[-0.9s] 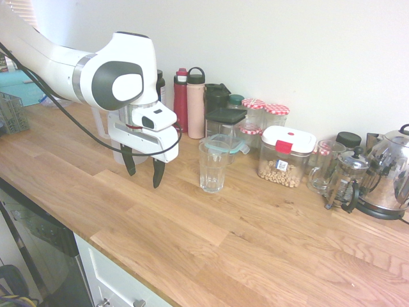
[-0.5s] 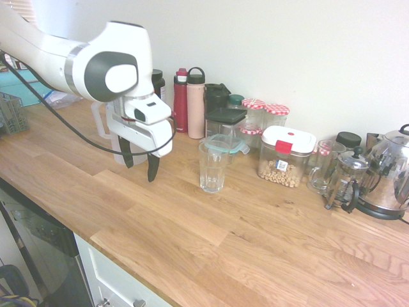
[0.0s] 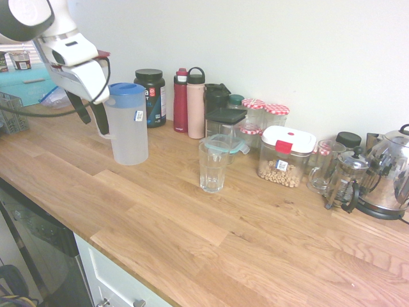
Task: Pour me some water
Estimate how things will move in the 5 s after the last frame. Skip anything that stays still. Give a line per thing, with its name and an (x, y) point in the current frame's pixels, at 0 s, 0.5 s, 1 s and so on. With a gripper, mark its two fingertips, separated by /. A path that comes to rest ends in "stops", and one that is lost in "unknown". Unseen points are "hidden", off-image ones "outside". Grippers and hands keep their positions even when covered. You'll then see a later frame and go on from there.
clear pitcher with blue lid: (125, 123) (125, 123) (125, 123) (125, 123) (125, 122) (126, 122) (138, 131) (152, 144) (188, 150) (230, 145) (245, 143)
gripper: (112, 128)/(97, 118) (115, 102)/(101, 96) (123, 111)/(110, 105) (118, 111)/(110, 107) (116, 110)/(113, 109) (115, 109)/(114, 108) (97, 102)/(95, 102) (146, 127)/(143, 127) (201, 132)/(198, 132) (250, 122)/(247, 123) (256, 108)/(253, 109)

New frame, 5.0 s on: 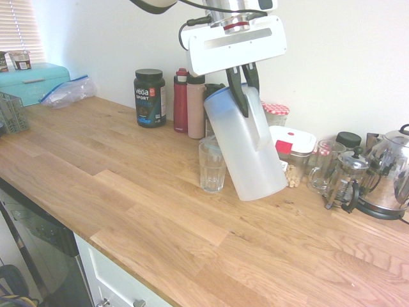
clear pitcher with blue lid: (245, 143) (251, 168) (251, 170) (248, 155) (238, 139) (231, 144) (223, 152) (178, 139) (132, 116) stops
gripper: (256, 108)/(253, 109) (256, 130)/(253, 131) (252, 130)/(249, 131) (252, 125)/(249, 126) (257, 92)/(254, 93) (233, 132)/(230, 132) (218, 141)/(215, 141) (161, 132)/(160, 131) (110, 104)/(109, 104) (110, 94)/(109, 94) (123, 109)/(122, 109)

